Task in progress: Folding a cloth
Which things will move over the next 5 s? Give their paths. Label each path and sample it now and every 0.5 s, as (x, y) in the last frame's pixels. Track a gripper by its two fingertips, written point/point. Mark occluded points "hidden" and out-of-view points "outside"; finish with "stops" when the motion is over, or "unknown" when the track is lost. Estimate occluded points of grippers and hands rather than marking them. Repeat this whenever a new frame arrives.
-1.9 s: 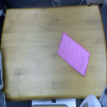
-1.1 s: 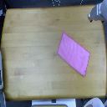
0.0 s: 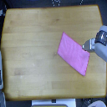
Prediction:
robot gripper: (85, 50)/(96, 51) (83, 54)/(94, 55) (82, 57)/(93, 58) (81, 59)/(91, 60) (80, 59)/(89, 60) (80, 60)/(89, 61) (82, 62)/(91, 63) (82, 63)/(91, 64) (82, 62)/(91, 63) (83, 61)/(89, 62) (85, 61)/(88, 61)

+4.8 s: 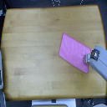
pink cloth: (75, 53) (76, 53) (75, 51) (73, 48) (67, 46) (63, 45) (62, 45) (61, 45) (61, 45) stops
robot gripper: (84, 61)/(88, 62) (86, 61)/(87, 61) (85, 57)/(86, 57) (82, 52)/(83, 52) (73, 45)/(74, 45) (65, 43)/(66, 43) (60, 44)/(61, 44) (58, 45)/(59, 45) (56, 46)/(57, 46) (55, 46)/(57, 46) (53, 46)/(59, 46)

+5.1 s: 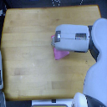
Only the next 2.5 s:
robot gripper: (53, 46)/(60, 46) (52, 44)/(61, 45) (55, 36)/(65, 37) (59, 29)/(69, 30) (65, 22)/(76, 22) (77, 16)/(89, 16)

